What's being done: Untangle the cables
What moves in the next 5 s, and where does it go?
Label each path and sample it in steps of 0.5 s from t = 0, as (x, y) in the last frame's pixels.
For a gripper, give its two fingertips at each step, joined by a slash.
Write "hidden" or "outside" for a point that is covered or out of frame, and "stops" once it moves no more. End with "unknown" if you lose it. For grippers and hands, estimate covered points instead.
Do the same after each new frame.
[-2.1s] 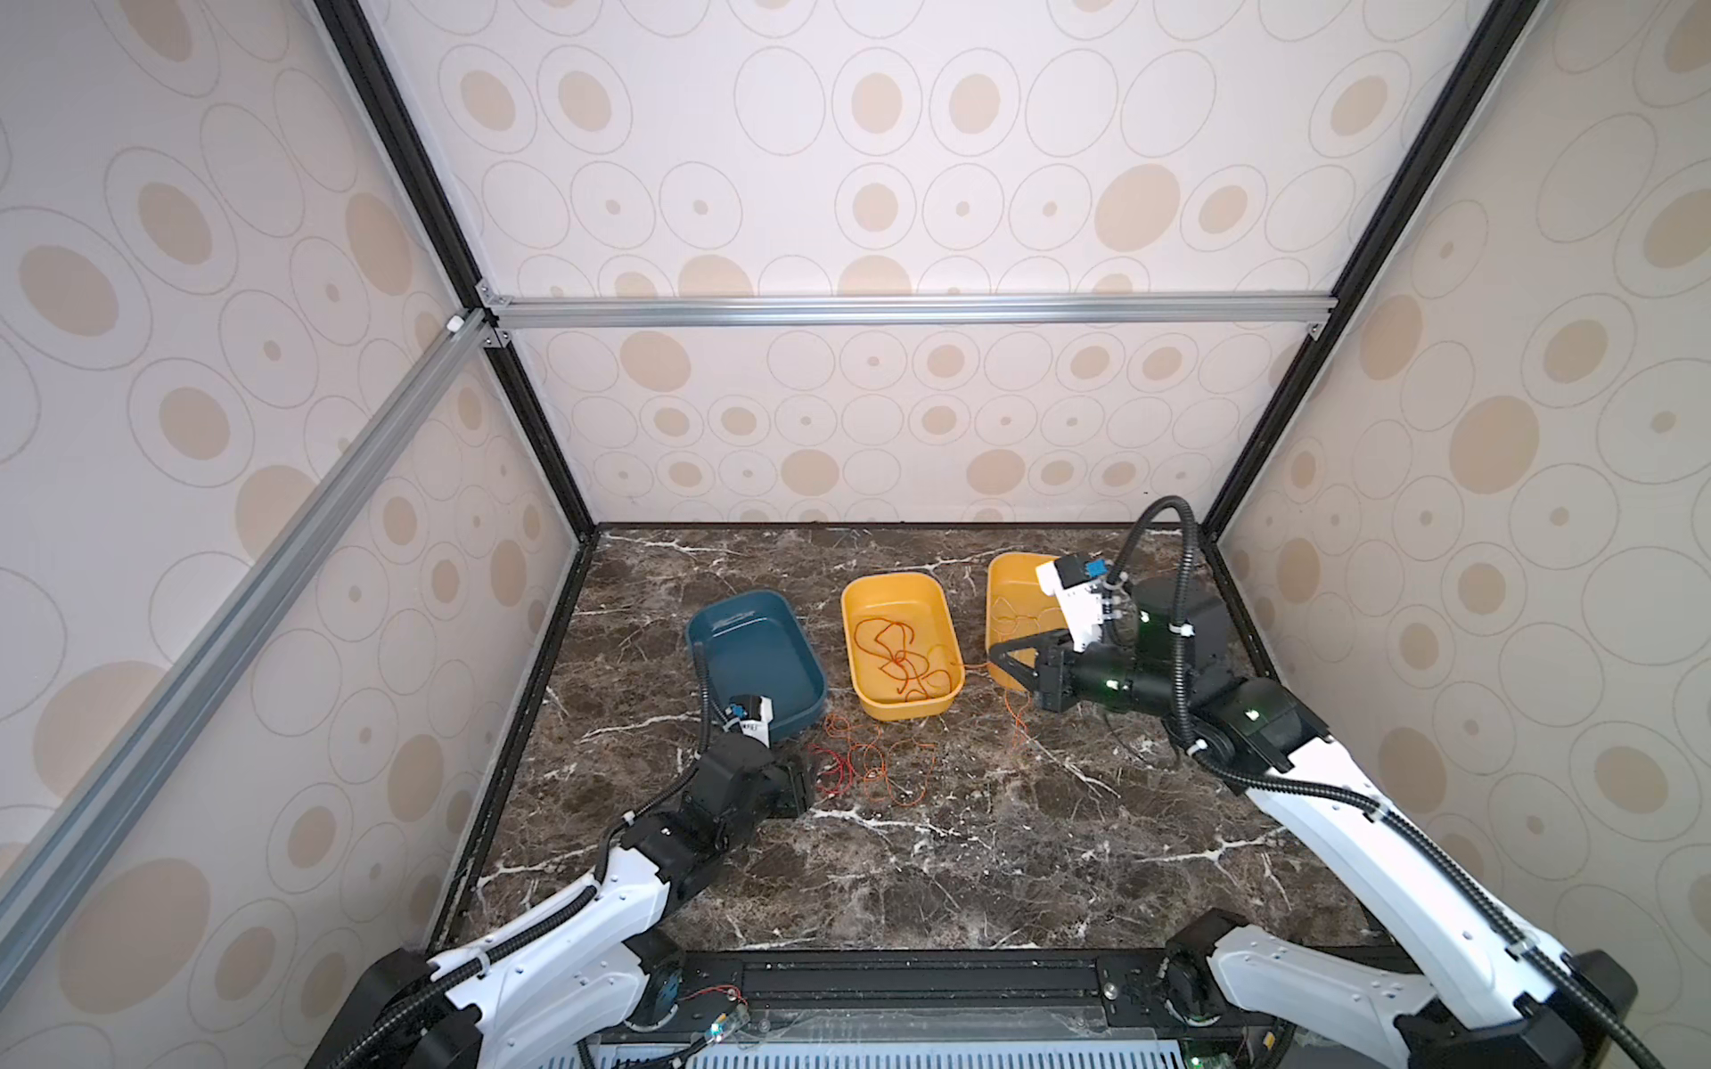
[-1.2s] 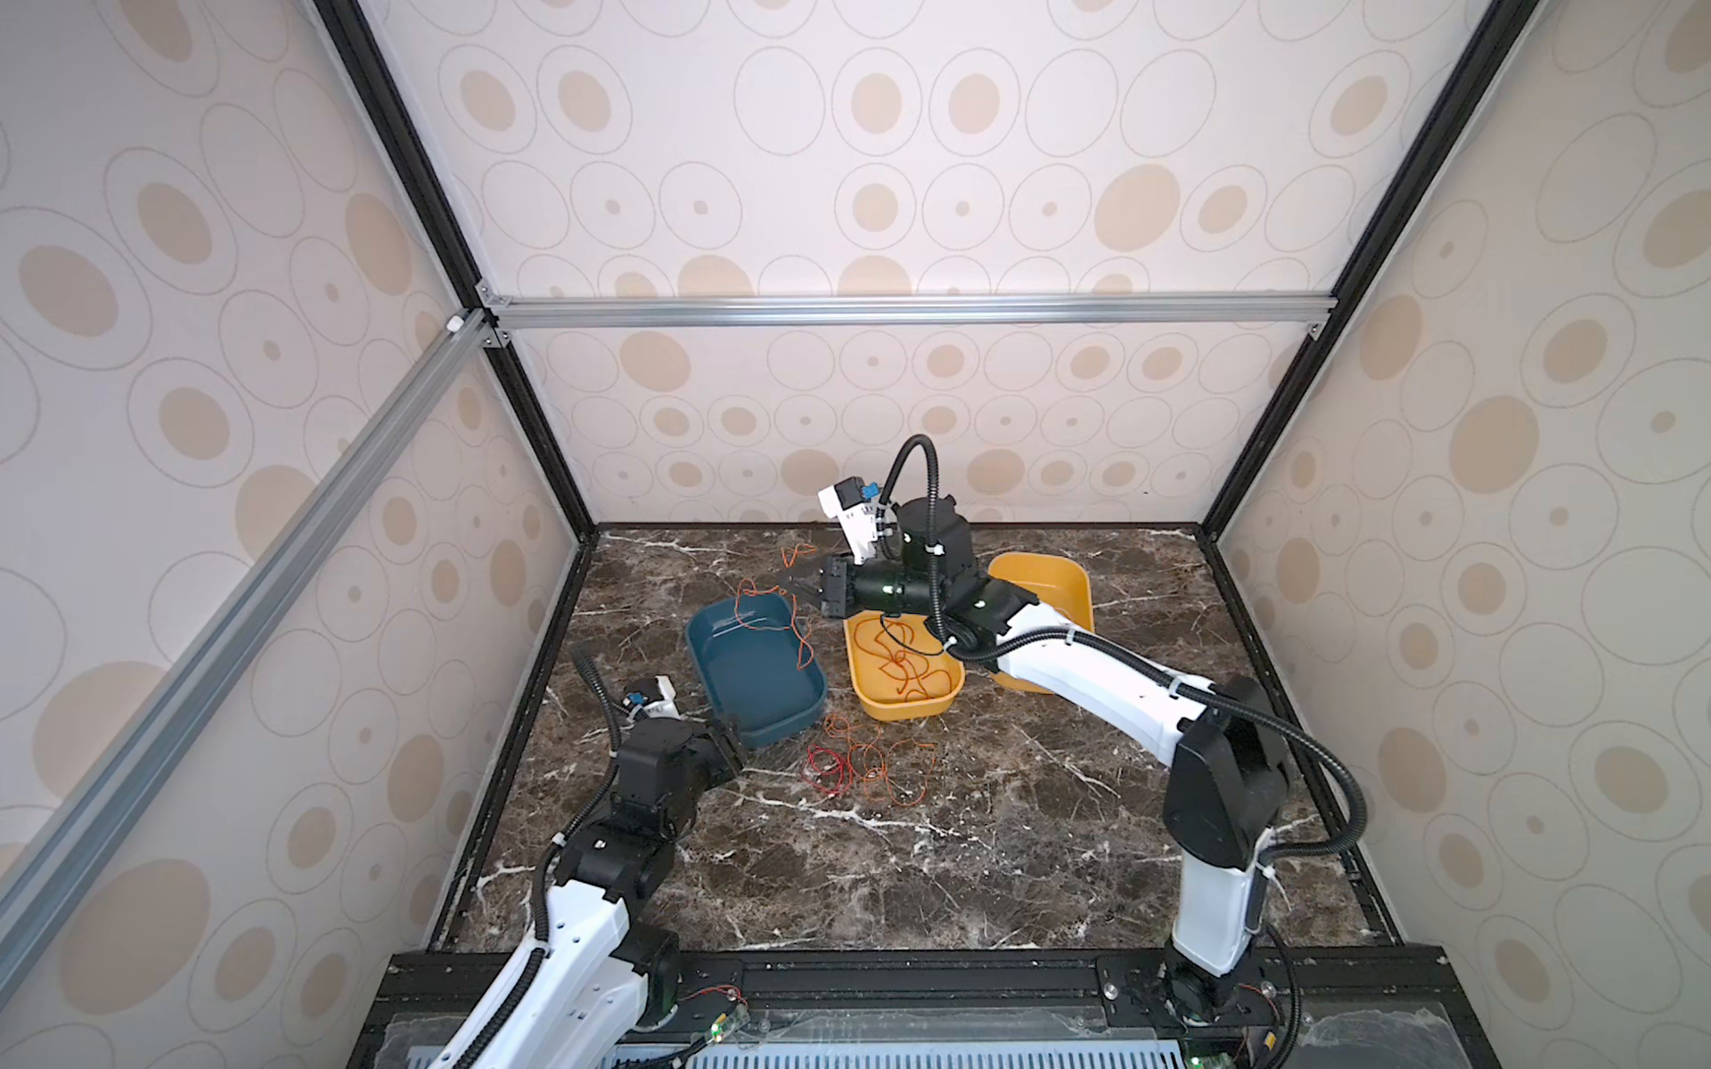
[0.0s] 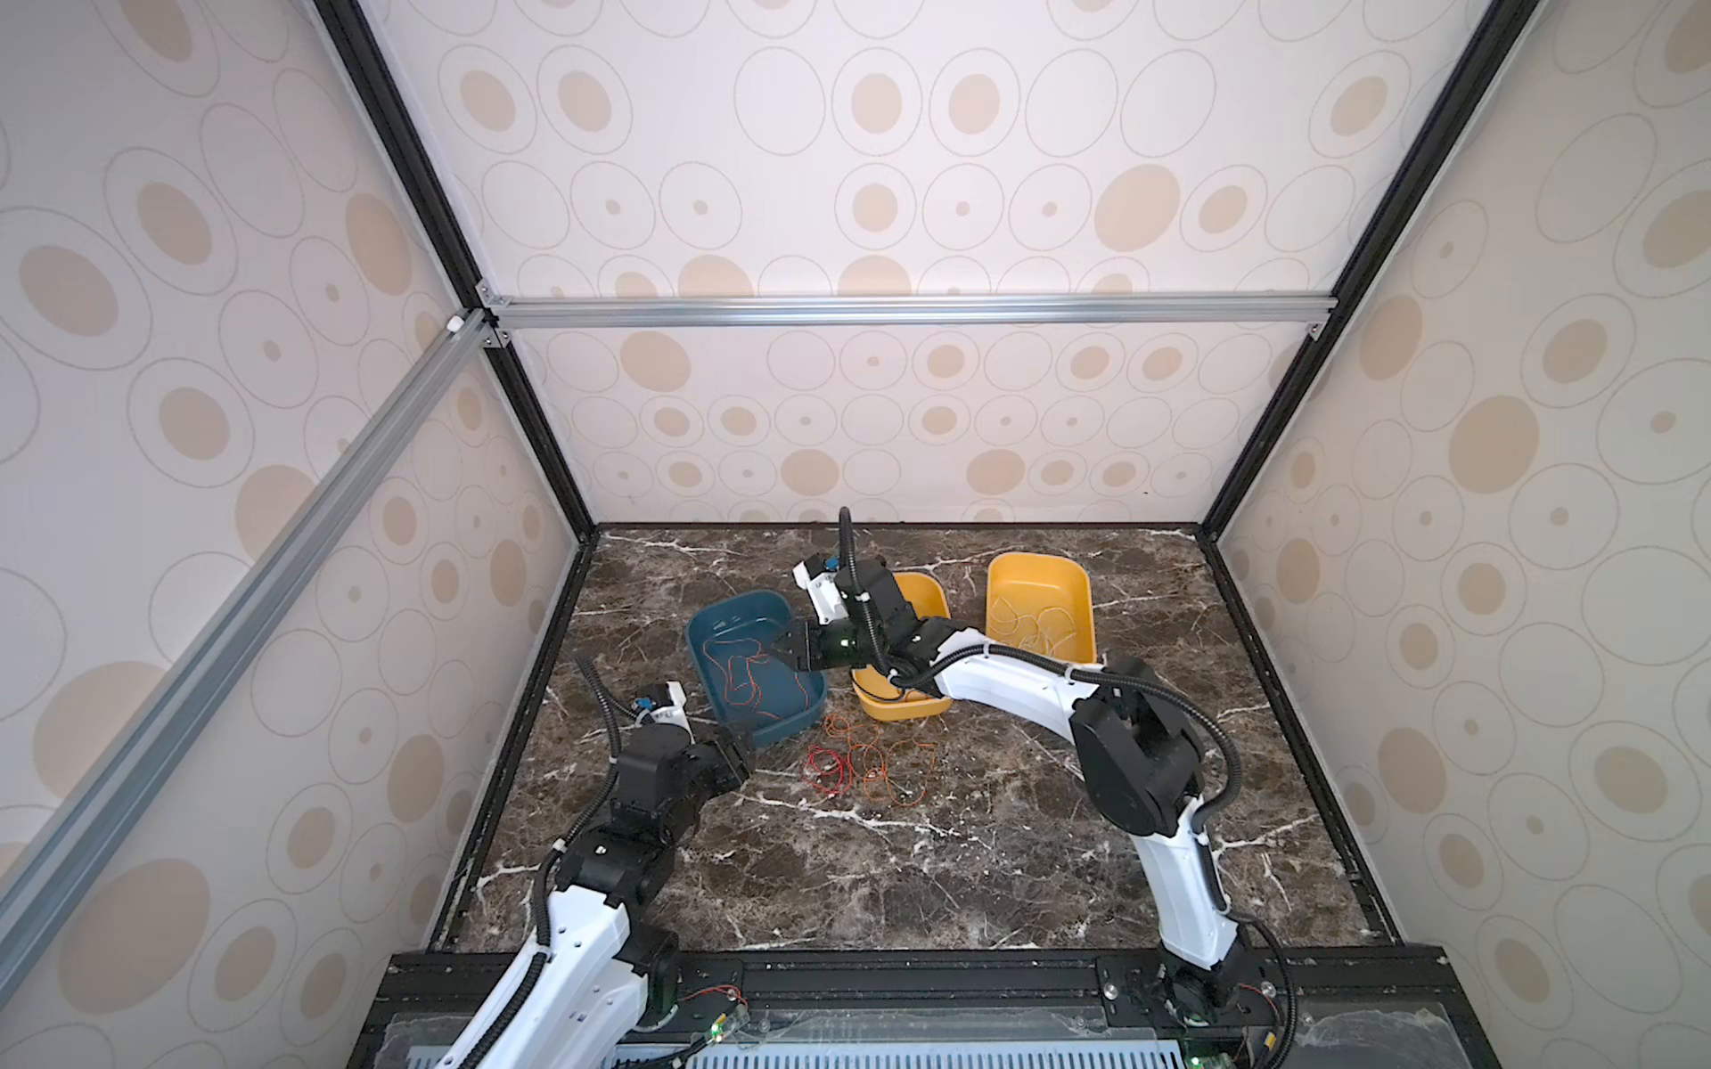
orange cable: (853, 762) (853, 762) (853, 762) (853, 762) (853, 762) (853, 762) (859, 764) (861, 761) (878, 756) (906, 752) (928, 745)
left gripper: (743, 740)/(754, 762) (759, 740)/(770, 764) (810, 772)/(815, 794) (816, 781)/(822, 802) (818, 780)/(824, 802) (815, 778)/(821, 799) (819, 770)/(825, 791) (824, 762)/(829, 783) (839, 759)/(844, 779) (862, 759)/(865, 776) (902, 758)/(903, 771)
right gripper: (762, 641)/(770, 657) (815, 641)/(824, 665) (896, 714)/(904, 732) (883, 758)/(893, 777) (858, 762)/(869, 780) (880, 767)/(890, 788) (902, 771)/(912, 790) (891, 782)/(901, 799) (903, 774)/(913, 790) (941, 750)/(950, 766) (957, 738)/(963, 752)

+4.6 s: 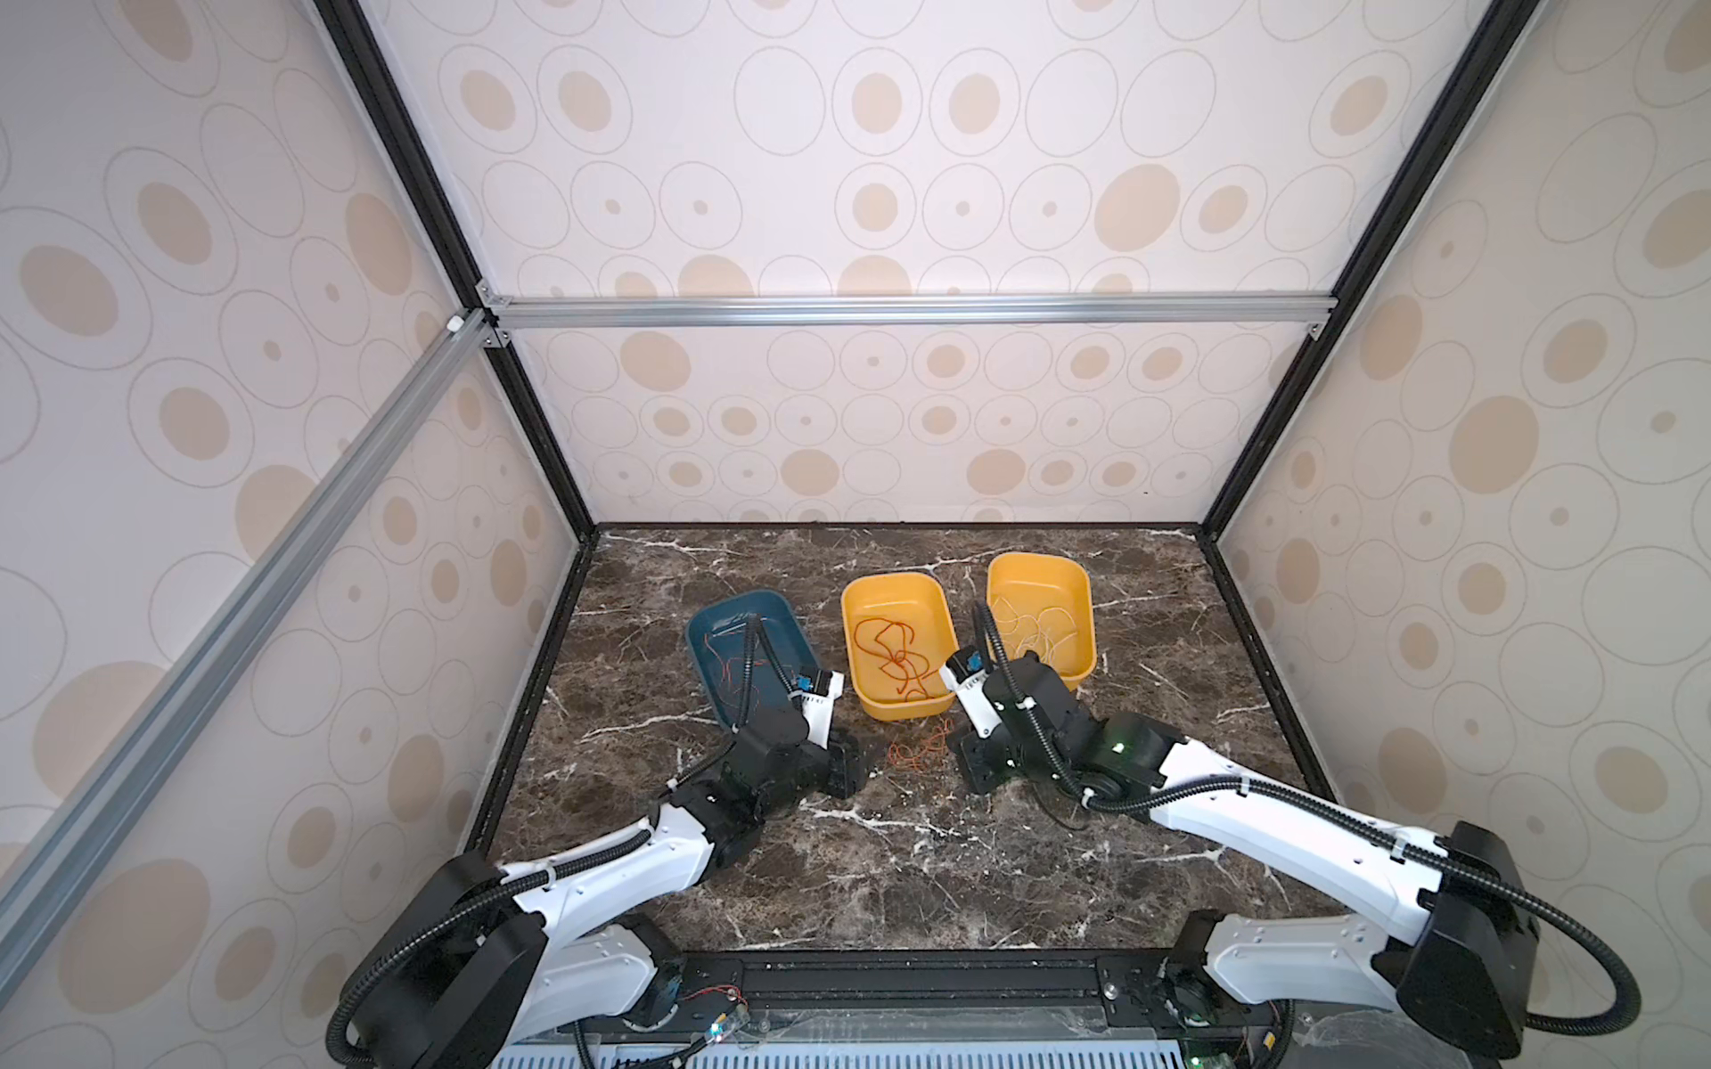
orange cable: (912, 751) (932, 744) (952, 737) (966, 737) (970, 749) (965, 764) (960, 759) (958, 757) (951, 743) (912, 746) (866, 754)
left gripper: (866, 759)/(869, 775) (911, 758)/(912, 771) (949, 753)/(949, 763) (961, 739)/(961, 749) (967, 746)/(967, 754) (965, 748)/(965, 756) (957, 740)/(957, 748) (957, 738)/(957, 746) (940, 718)/(938, 729) (912, 705)/(909, 716) (882, 695)/(880, 706)
right gripper: (949, 746)/(957, 762) (959, 737)/(965, 750) (969, 728)/(972, 739) (973, 722)/(976, 733) (974, 729)/(977, 740) (979, 754)/(981, 764) (973, 764)/(976, 775) (953, 791)/(958, 802) (986, 771)/(991, 781) (1037, 730)/(1042, 741) (1091, 687)/(1094, 698)

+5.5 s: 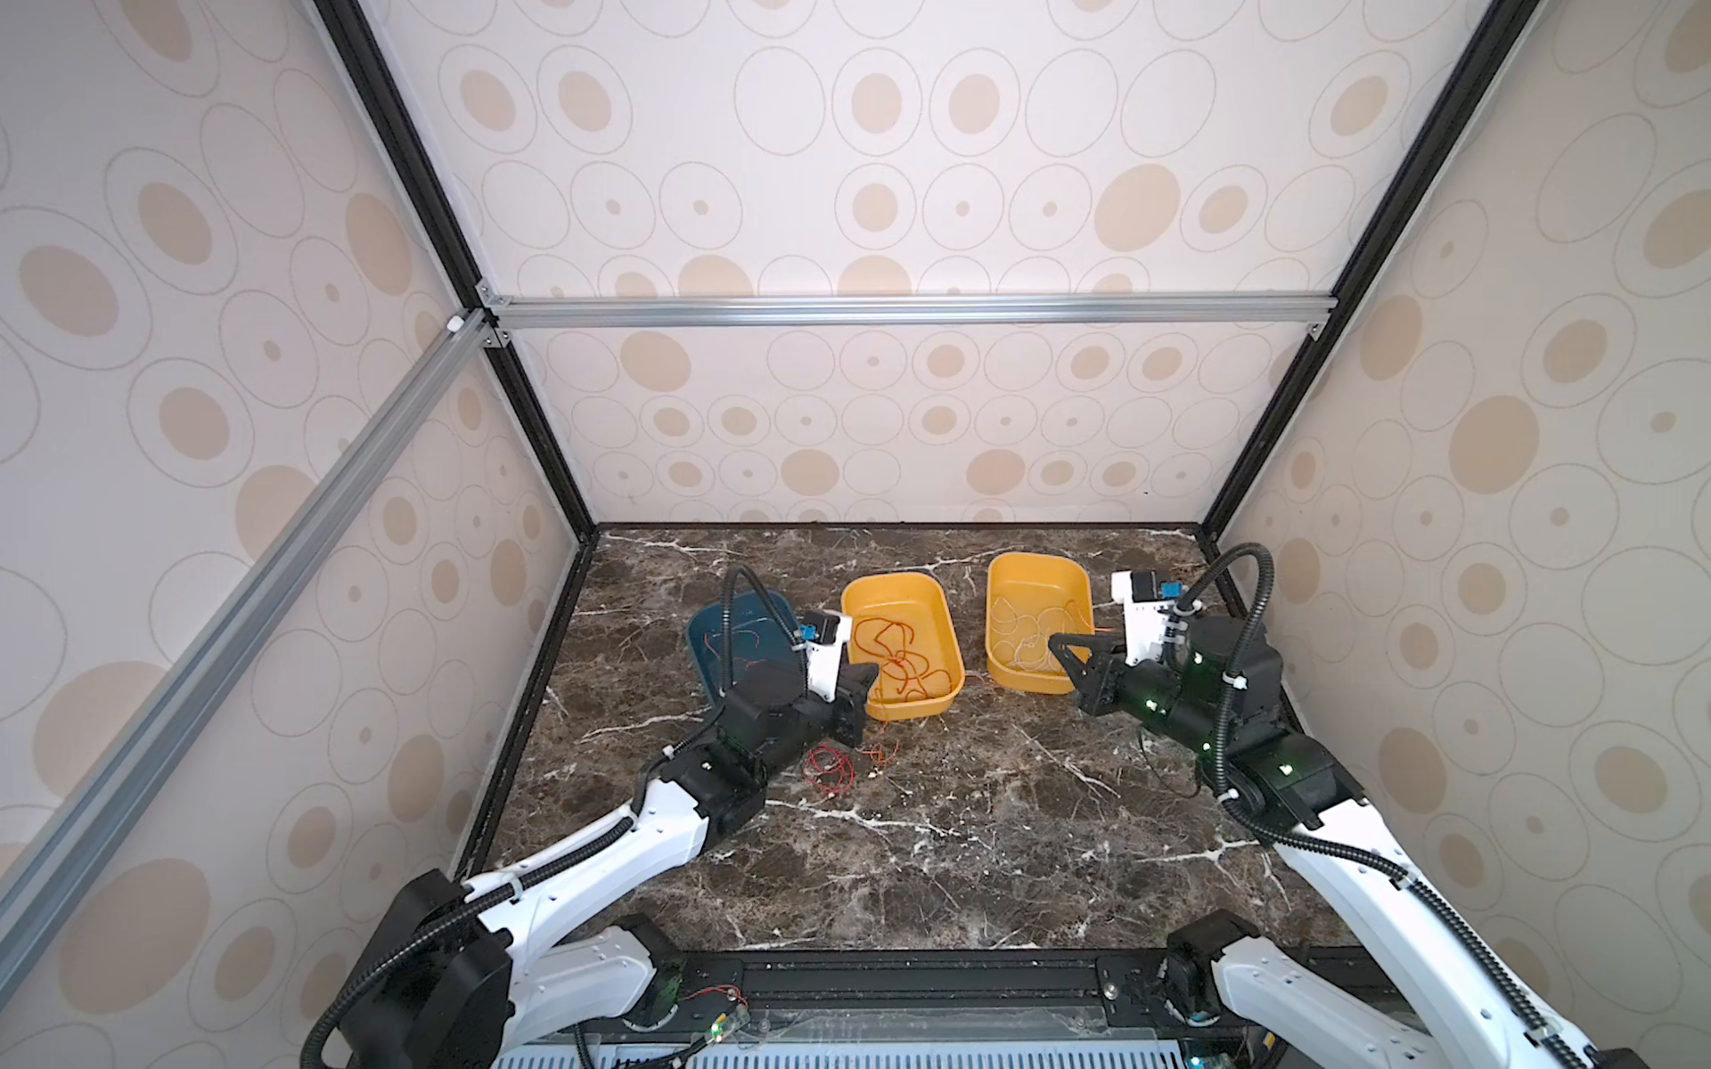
orange cable: (877, 743) (941, 640) (922, 583) (830, 605) (790, 633) (776, 654) (765, 684) (773, 676) stops
left gripper: (877, 668)/(874, 679) (841, 613)/(839, 623) (788, 625)/(789, 637) (763, 624)/(765, 638) (746, 639)/(749, 652) (737, 658)/(740, 672) (735, 673)/(738, 687) (738, 679)/(741, 692) (746, 692)/(751, 711) (789, 748)/(795, 769) (816, 756)/(820, 775)
right gripper: (1048, 639)/(1048, 647) (1022, 589)/(1022, 597) (937, 561)/(937, 569) (836, 567)/(836, 575) (792, 585)/(793, 593) (763, 618)/(767, 627) (738, 663)/(743, 673) (751, 647)/(762, 665) (799, 657)/(810, 679) (850, 696)/(860, 716) (864, 721)/(874, 737)

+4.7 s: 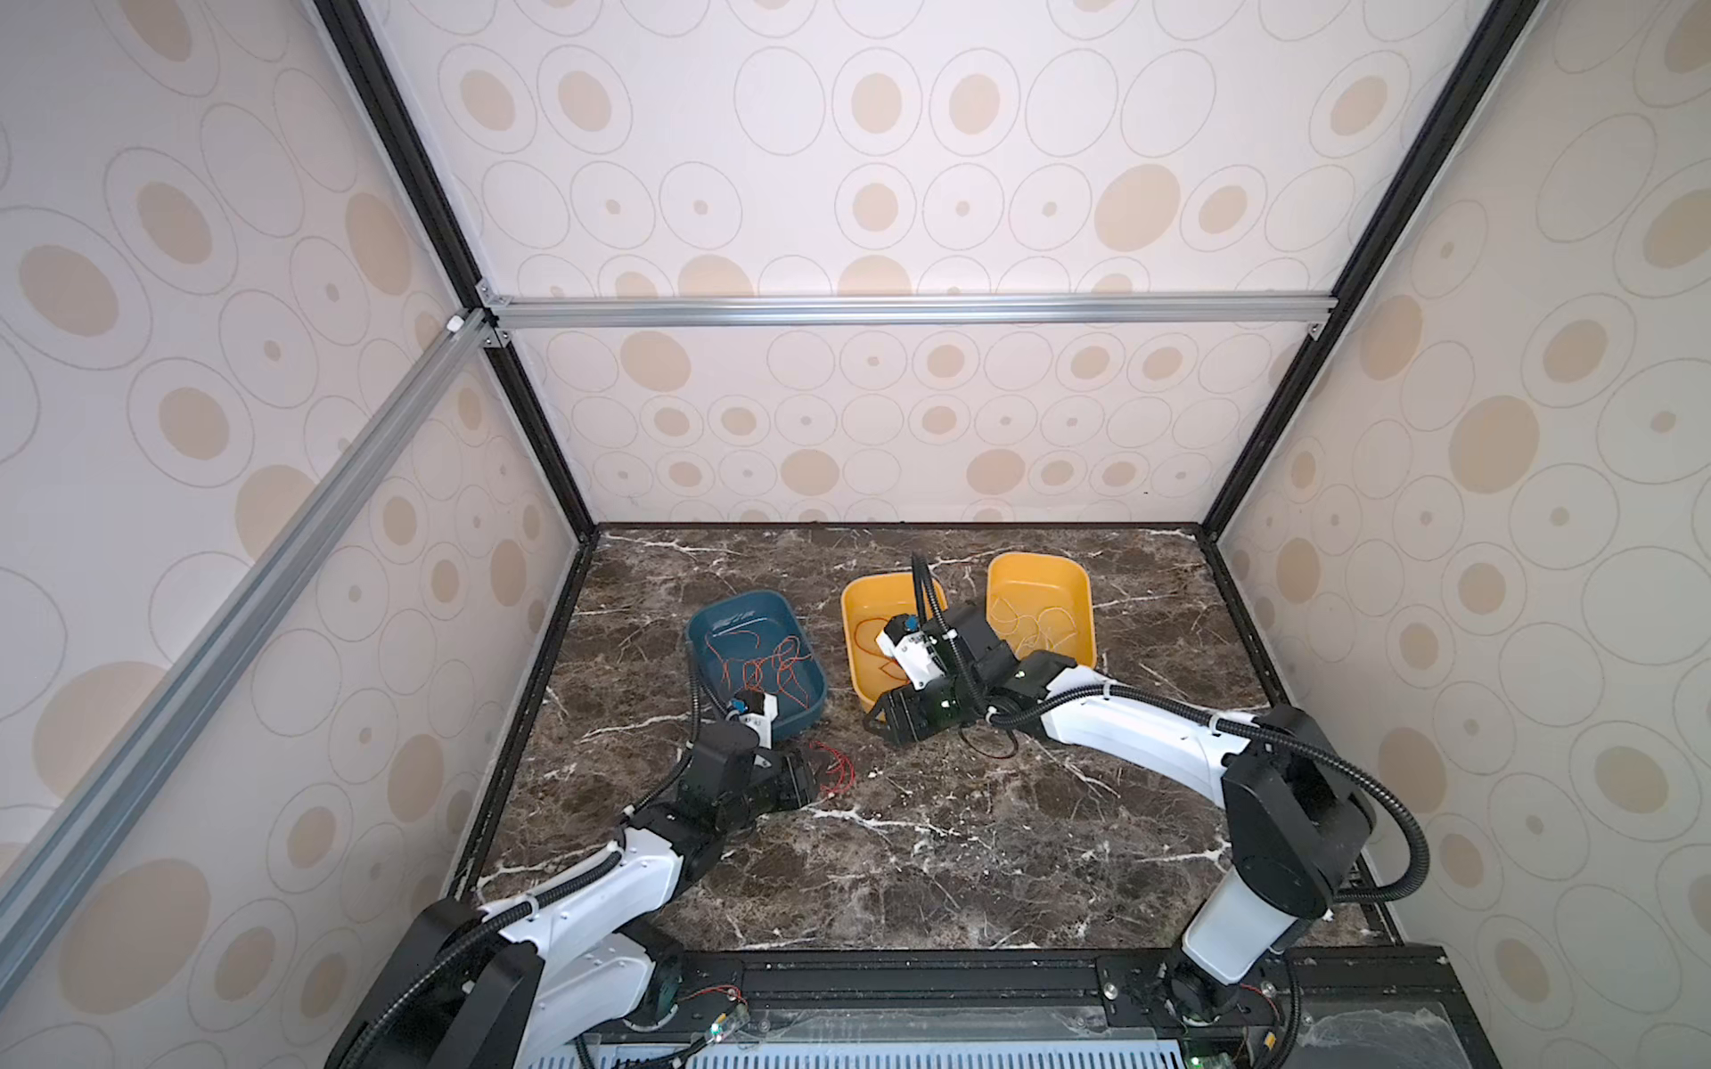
red cable: (831, 770) (834, 752) (838, 735) (846, 722) (861, 718) (877, 714) (895, 686) stops
left gripper: (810, 767)/(815, 788) (819, 749)/(824, 767) (829, 730)/(832, 745) (837, 718)/(840, 731) (843, 716)/(846, 728) (850, 714)/(853, 724) (869, 694)/(873, 703) (901, 665)/(904, 673) (905, 663)/(906, 672) (909, 660)/(909, 671) (893, 644)/(893, 663)
right gripper: (864, 716)/(874, 735) (865, 723)/(873, 739) (866, 731)/(872, 743) (872, 732)/(877, 743) (886, 726)/(890, 736) (901, 719)/(904, 730) (914, 671)/(917, 682) (925, 660)/(930, 673) (937, 659)/(945, 676) (949, 657)/(960, 679) (984, 652)/(995, 679)

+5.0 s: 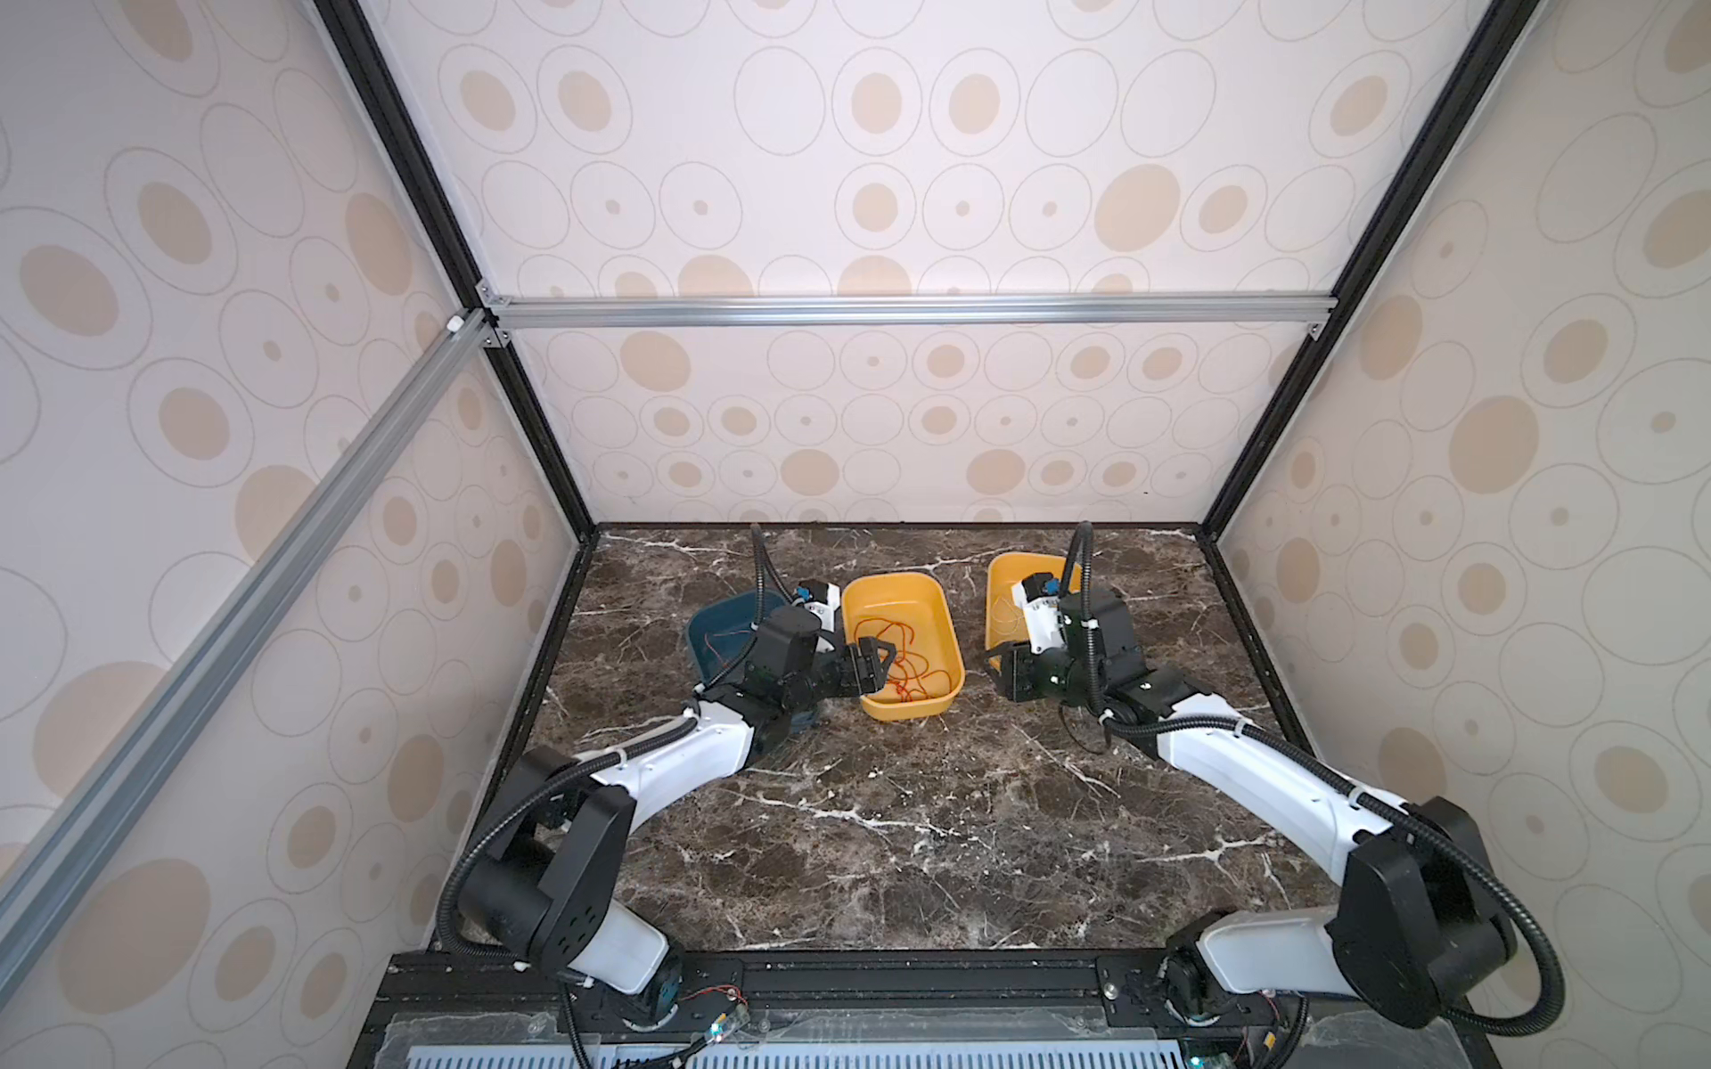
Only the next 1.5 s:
left gripper: (893, 644)/(893, 663) (815, 665)/(821, 692) (773, 681)/(780, 703) (731, 697)/(738, 714)
right gripper: (984, 652)/(995, 679) (1051, 649)/(1053, 681) (1063, 667)/(1067, 696) (1075, 685)/(1080, 710)

